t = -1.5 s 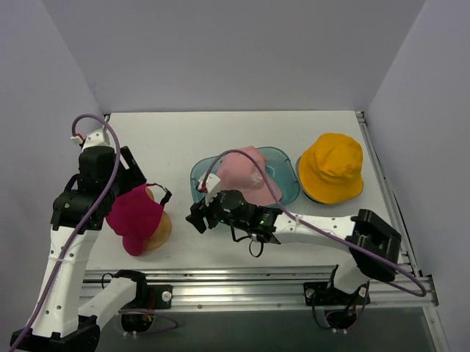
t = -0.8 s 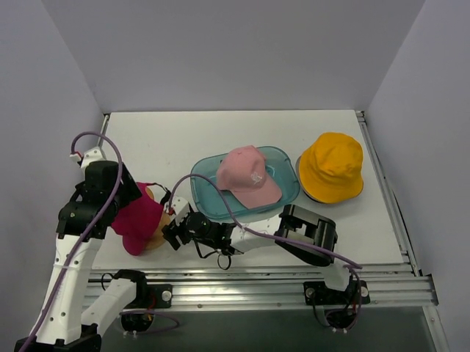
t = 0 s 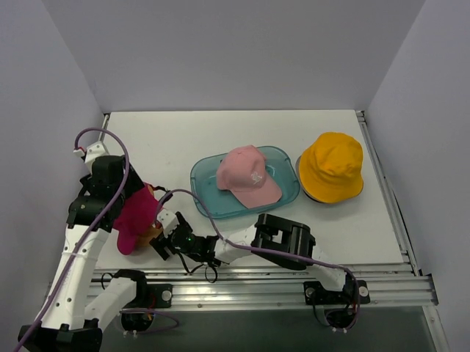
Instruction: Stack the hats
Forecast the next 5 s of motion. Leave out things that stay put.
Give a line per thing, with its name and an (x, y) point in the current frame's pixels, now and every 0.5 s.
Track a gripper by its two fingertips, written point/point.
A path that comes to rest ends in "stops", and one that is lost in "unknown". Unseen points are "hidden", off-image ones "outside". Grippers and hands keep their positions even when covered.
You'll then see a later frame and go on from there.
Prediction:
magenta baseball cap: (132, 214) (137, 193) (142, 173) (142, 172) (143, 172) (143, 172) (141, 170) stops
wooden hat stand: (140, 219) (145, 199) (150, 179) stops
teal plastic tray: (245, 183) (249, 180) (253, 178) stops
robot's left gripper: (113, 193)/(135, 180) (120, 172)/(141, 160) (127, 159)/(149, 150) (142, 152)/(164, 144) (158, 150)/(179, 144) (171, 161)/(192, 156) (183, 166)/(204, 163) (189, 170)/(209, 168) (190, 170)/(210, 168) (192, 169)/(213, 168) (194, 164)/(217, 163)
robot's right gripper: (156, 243)/(171, 226) (160, 219)/(177, 206) (166, 202)/(183, 191) (168, 199)/(187, 186) (179, 202)/(198, 189) (200, 191)/(222, 180) (208, 190)/(230, 179) (211, 189)/(233, 178) (213, 190)/(235, 180) stops

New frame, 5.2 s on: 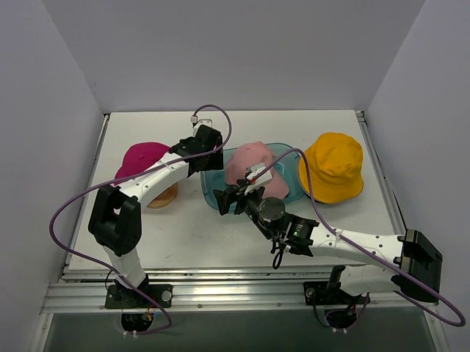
robot's left gripper: (193, 164)/(216, 164) (189, 156)/(213, 156) (183, 160)/(207, 160) (177, 159)/(201, 158) (170, 157)/(195, 156) (171, 148)/(197, 145) (174, 155)/(199, 154) (174, 167)/(198, 166) (180, 169)/(204, 171) (194, 172)/(215, 175) (195, 170)/(216, 174)
robot's right gripper: (215, 189)/(237, 180) (215, 190)/(237, 180) (216, 190)/(238, 180) (217, 188)/(239, 179) (217, 188)/(239, 179) (234, 161)/(255, 158) (235, 155)/(255, 154) (245, 157)/(250, 157) (243, 157)/(262, 152) (249, 162)/(267, 156) (256, 161)/(258, 160)

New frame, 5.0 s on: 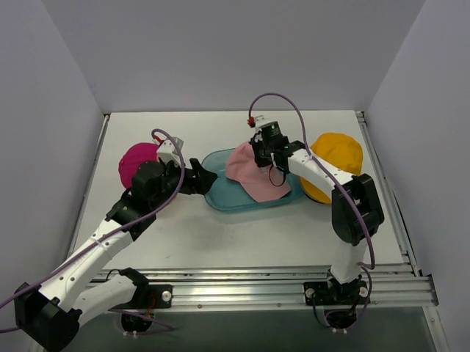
pink baseball cap: (256, 172) (249, 133) (241, 126) (243, 123) (229, 108) (205, 120) (204, 132) (204, 145) (203, 150) (200, 149) (170, 142)
robot's left gripper: (195, 170)/(216, 174) (199, 171)/(218, 175) (213, 161)/(227, 168) (221, 160)/(235, 166) (217, 151)/(217, 151) (185, 148)/(185, 148) (188, 172)/(188, 172) (188, 174)/(188, 174) (187, 176)/(187, 176) (186, 178)/(186, 178) (149, 150)/(153, 147)
robot's right gripper: (256, 161)/(258, 160) (261, 128)/(263, 128) (256, 125)/(257, 126) (260, 126)/(261, 128) (260, 142)/(275, 143) (261, 149)/(280, 138) (239, 141)/(255, 129) (236, 140)/(248, 127) (233, 144)/(242, 131) (232, 144)/(233, 142) (200, 139)/(203, 137)

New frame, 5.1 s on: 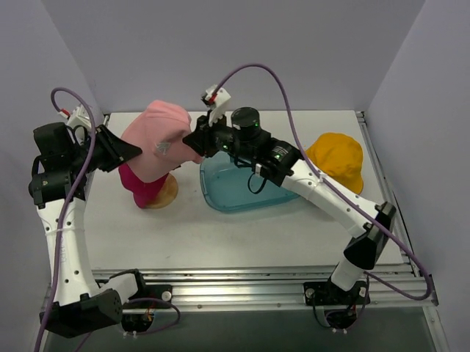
pink baseball cap: (160, 140) (145, 150) (137, 153) (131, 155) (137, 154) (149, 155) stops
magenta baseball cap: (142, 171) (142, 170) (140, 167) (137, 163) (140, 161) (153, 155) stops
wooden hat stand: (151, 179) (150, 178) (147, 175) (144, 171) (147, 170) (159, 163) stops
robot's left gripper: (136, 151)/(140, 148) (119, 161)/(123, 157) (111, 156)/(114, 151) (103, 152)/(104, 149) (104, 155)/(104, 153) (122, 162)/(122, 160) (124, 169)/(126, 164) (117, 182)/(126, 170) (115, 178)/(126, 166) (126, 189)/(135, 176) (125, 186)/(134, 174)
robot's right gripper: (183, 141)/(186, 138) (157, 153)/(160, 150) (146, 148)/(149, 146) (139, 157)/(153, 143) (183, 144)/(196, 133) (186, 144)/(199, 134) (181, 151)/(195, 144) (181, 146)/(193, 142) (183, 145)/(194, 144) (182, 145)/(194, 144) (181, 138)/(191, 137)

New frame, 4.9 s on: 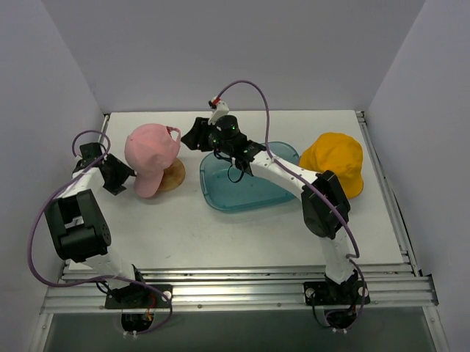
robot's left gripper: (125, 187)/(135, 175) (123, 182)/(132, 170) (106, 163)/(115, 150) (127, 138)/(140, 127) (133, 142)/(139, 137) (139, 148)/(139, 148) (136, 153)/(136, 153) (130, 148)/(143, 140) (138, 140)/(138, 140) (129, 140)/(138, 134) (131, 139)/(142, 133)

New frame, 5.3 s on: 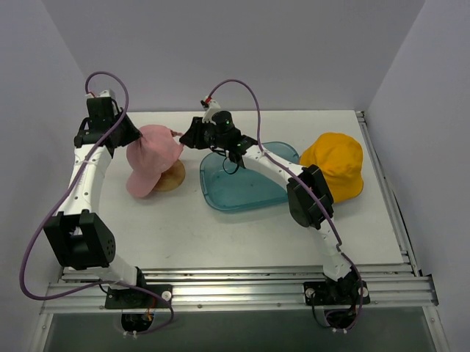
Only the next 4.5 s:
pink baseball cap: (153, 158) (152, 158) (152, 158) (151, 155) (151, 150) (151, 144) (145, 135) (130, 132) (129, 137) (131, 140)
robot's left gripper: (138, 136)/(141, 134) (138, 136)/(138, 136) (137, 140)/(137, 140) (137, 135)/(137, 135) (138, 130)/(138, 130) (133, 116)/(133, 116) (121, 113)/(121, 113) (101, 111)/(101, 111) (102, 117)/(102, 117) (103, 119)/(103, 119)
robot's right gripper: (180, 140)/(185, 140) (181, 140)/(183, 139) (183, 146)/(188, 146) (186, 143)/(192, 142) (189, 142)/(195, 141) (185, 143)/(192, 142) (178, 149)/(184, 148) (170, 151)/(176, 150) (169, 147)/(174, 146) (176, 146)/(178, 146)

